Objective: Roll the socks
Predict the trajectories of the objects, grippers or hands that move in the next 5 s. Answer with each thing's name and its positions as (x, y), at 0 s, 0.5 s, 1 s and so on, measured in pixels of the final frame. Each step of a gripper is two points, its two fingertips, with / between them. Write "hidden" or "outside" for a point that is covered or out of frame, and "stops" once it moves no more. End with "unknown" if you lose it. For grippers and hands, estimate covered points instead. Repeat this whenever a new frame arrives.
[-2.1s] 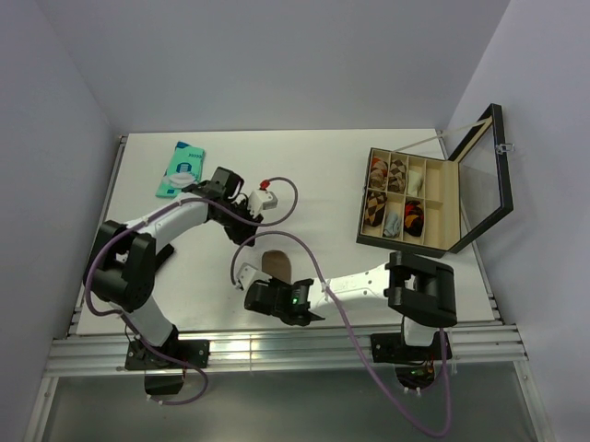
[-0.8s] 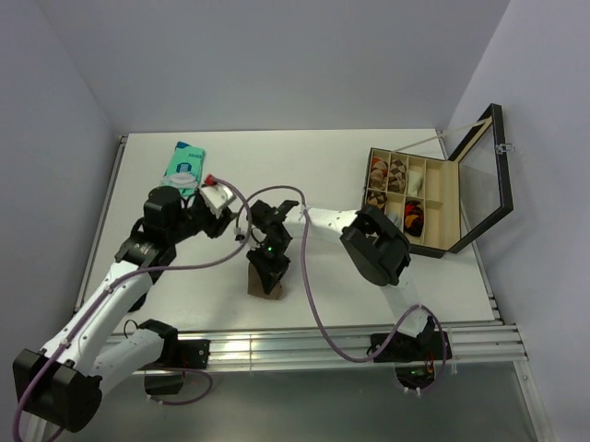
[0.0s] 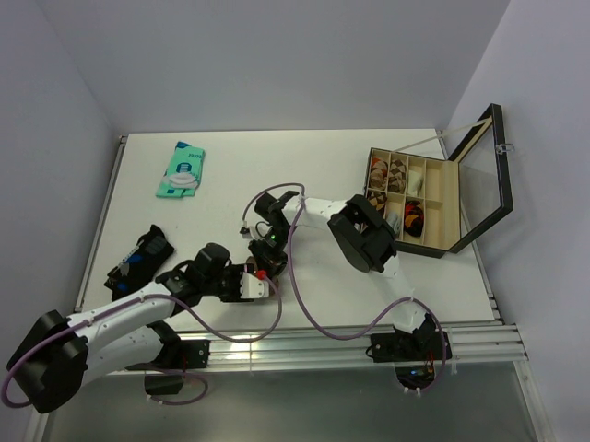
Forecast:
brown sock: (263, 274) (263, 274) (267, 274) (275, 279) (277, 281) (272, 279) hidden (275, 280) hidden (265, 280) (261, 278)
robot's left gripper: (250, 276)/(250, 290) (257, 278)/(256, 292) (262, 285)/(262, 285) (269, 292)/(269, 292) (271, 282)/(271, 282) (269, 282)/(269, 282) (267, 281)/(267, 281) (264, 283)/(264, 283) (261, 285)/(261, 285) (255, 287)/(255, 287) (253, 284)/(253, 286)
robot's right gripper: (264, 288)/(265, 287) (264, 287)/(266, 287) (267, 286)/(272, 285) (297, 243)/(309, 242) (317, 236)/(330, 233) (286, 275)/(300, 263) (263, 291)/(274, 274) (265, 300)/(273, 280) (266, 293)/(273, 273) (259, 292)/(263, 279) (260, 287)/(260, 285)

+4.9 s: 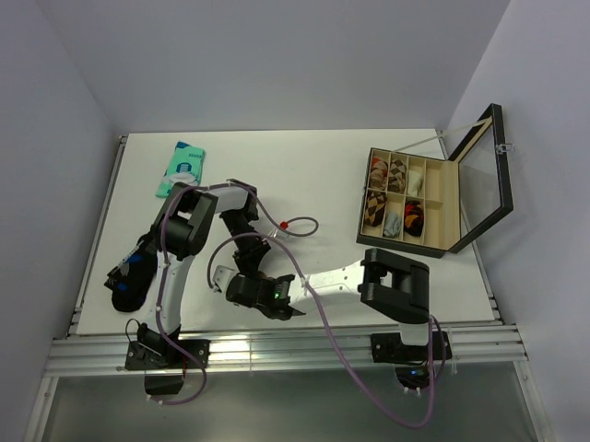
brown sock: (261, 278) hidden hidden (287, 243) hidden hidden hidden (432, 233) stops
robot's left gripper: (252, 285)/(253, 287) (254, 270)/(254, 273) (236, 240)/(238, 243) (225, 220)/(227, 223) (223, 218)/(225, 222) (225, 216)/(227, 220) (228, 214)/(229, 219) (231, 217)/(232, 222) (232, 219)/(232, 224) (232, 217)/(233, 222) (236, 216)/(237, 220)
robot's right gripper: (260, 287)/(260, 286) (262, 279)/(264, 276) (270, 268)/(273, 265) (300, 248)/(303, 246) (339, 199)/(343, 199) (432, 205)/(436, 206) (455, 209)/(460, 210) (443, 221)/(447, 222) (429, 222)/(433, 223) (426, 226)/(430, 228) (426, 228)/(431, 231)

